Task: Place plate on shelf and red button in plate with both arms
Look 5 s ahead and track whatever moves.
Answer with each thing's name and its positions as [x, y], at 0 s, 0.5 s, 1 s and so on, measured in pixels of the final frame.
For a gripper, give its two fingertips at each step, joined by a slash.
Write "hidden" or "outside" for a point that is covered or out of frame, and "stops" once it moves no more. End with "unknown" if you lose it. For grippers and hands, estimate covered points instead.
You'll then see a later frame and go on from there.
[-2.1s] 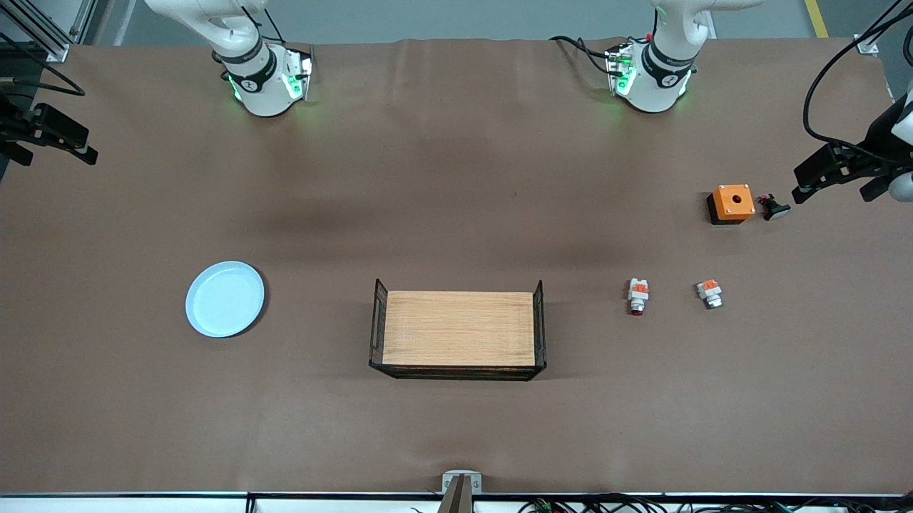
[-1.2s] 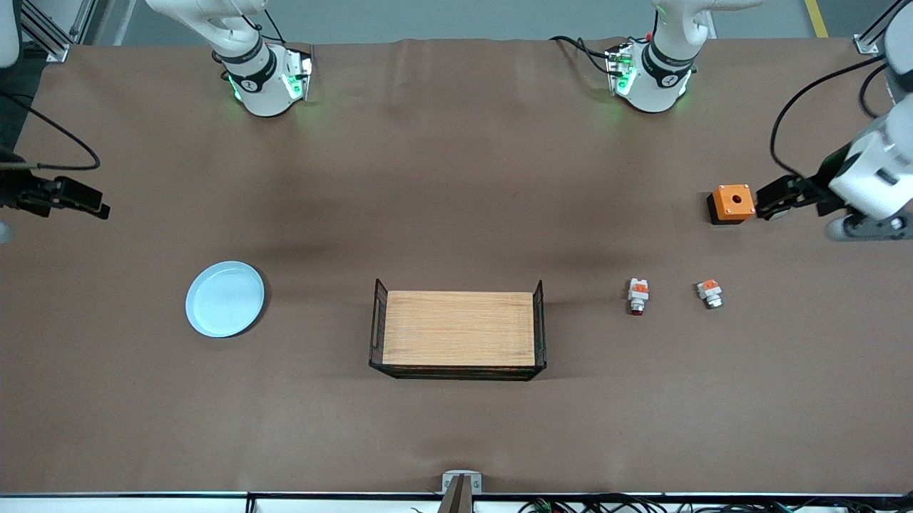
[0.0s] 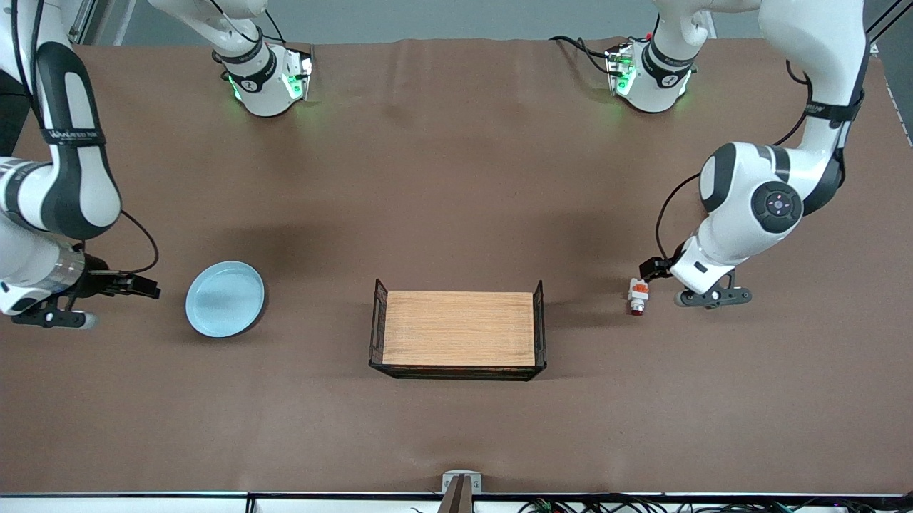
light blue plate: [225, 299] [225, 299] [225, 299] [225, 299] [225, 299] [225, 299] [220, 297] [205, 291] [201, 279] [257, 248] [352, 239]
red button with white and orange body: [638, 296] [638, 296] [638, 296] [638, 296] [639, 298] [651, 303] [664, 293] [665, 272] [655, 253] [598, 245] [549, 249]
robot's left gripper: [647, 279]/[688, 277] [627, 293]/[665, 293] [622, 294]/[659, 294] [626, 295]/[649, 295] [630, 297]/[646, 297] [638, 308]/[655, 308] [663, 288]/[682, 288] [686, 261]/[706, 257] [641, 258]/[658, 246] [584, 252]/[595, 235] [539, 264]/[543, 244]
robot's right gripper: [113, 292]/[155, 294] [142, 290]/[179, 292] [158, 291]/[193, 294] [167, 296]/[197, 298] [175, 295]/[202, 297] [182, 297]/[198, 298] [188, 299]/[189, 300] [176, 301]/[177, 301] [159, 253]/[160, 254] [222, 204]/[223, 205] [336, 187]/[337, 189]

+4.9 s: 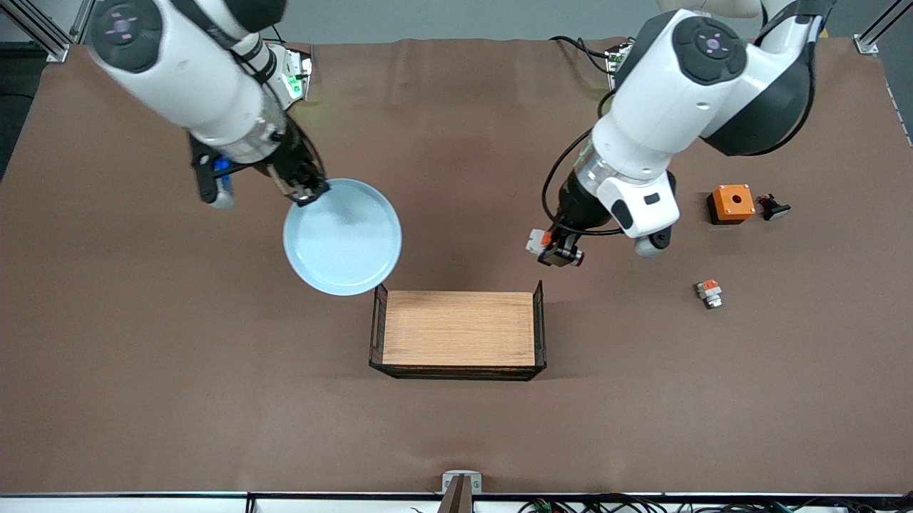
light blue plate: [342, 237] [409, 255] [436, 281] [448, 299] [460, 308] [461, 315] stops
red button with white and orange body: [553, 248] [522, 256] [515, 267] [511, 275] [511, 278] [516, 282] [519, 283] [520, 286] [519, 291] [518, 297] [506, 302]
robot's left gripper: [544, 261]/[550, 241] [512, 270]/[513, 249] [505, 283]/[506, 262] [500, 293]/[501, 272] [501, 296]/[502, 275] [506, 299]/[506, 278] [511, 302]/[511, 281] [511, 304]/[510, 283] [511, 307]/[511, 286] [515, 313]/[515, 293] [498, 318]/[499, 298]
robot's right gripper: [323, 187]/[323, 189] [406, 204]/[406, 206] [441, 233]/[441, 234] [453, 254]/[453, 256] [466, 261]/[466, 262] [466, 271]/[466, 272] [467, 271]/[467, 277] [469, 267]/[467, 286] [466, 250]/[462, 290] [429, 241]/[437, 284] [331, 231]/[365, 268]

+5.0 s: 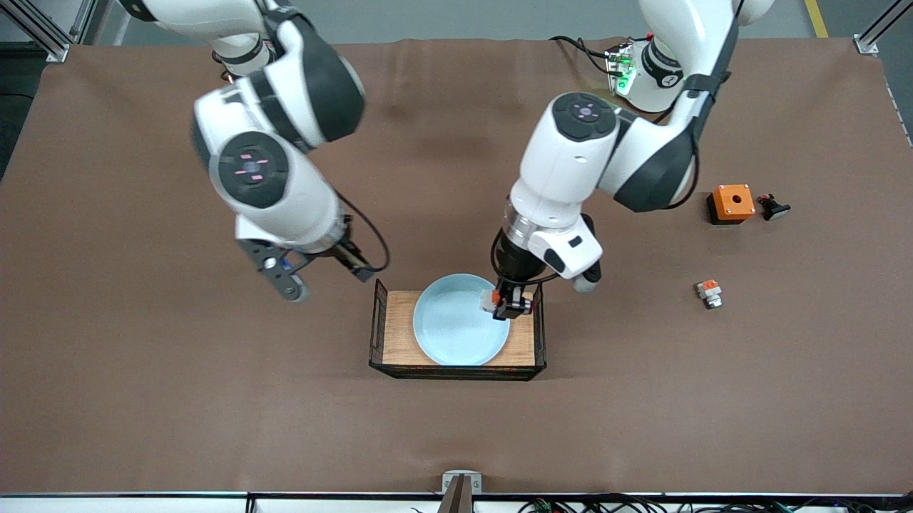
red button with white and orange body: [506, 302] [479, 298] [467, 296] [462, 303] [463, 319] [465, 323] stops
robot's left gripper: [498, 318]/[499, 298] [470, 312]/[471, 293] [455, 305]/[458, 287] [451, 312]/[456, 296] [455, 332]/[460, 316] [457, 332]/[459, 316] [457, 338]/[461, 313] [483, 336]/[486, 294] [555, 304]/[573, 259] [644, 271]/[688, 241] [725, 247]/[774, 229]
robot's right gripper: [331, 231]/[365, 268] [217, 242]/[262, 267] [103, 253]/[155, 265] [83, 245]/[137, 253] [83, 221]/[135, 228] [77, 210]/[131, 215] [69, 179]/[124, 184] [51, 161]/[108, 167] [53, 165]/[110, 170] [58, 158]/[114, 162] [56, 157]/[113, 161]

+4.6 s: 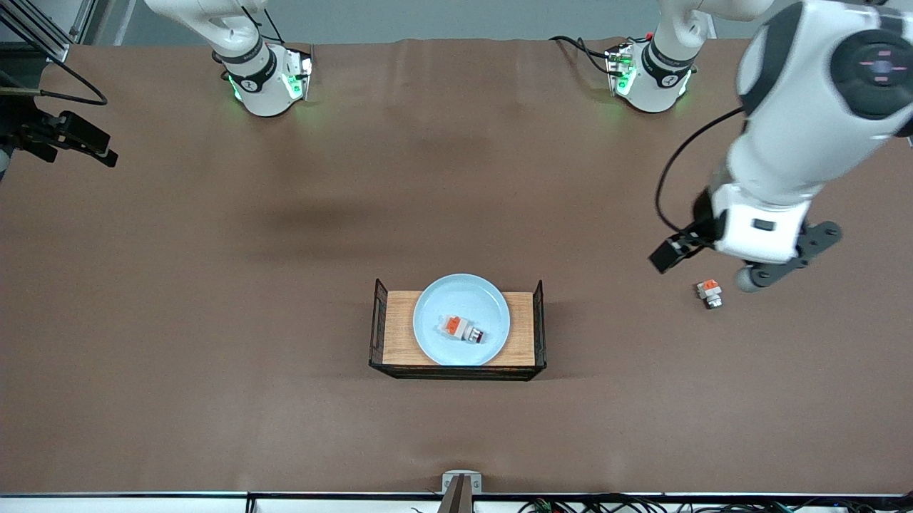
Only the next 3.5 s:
robot's left gripper: [660, 268]/[706, 240] [730, 242]/[779, 226] [740, 226]/[789, 215] [780, 215]/[830, 207] [792, 215]/[847, 209] [782, 205]/[839, 201] stops

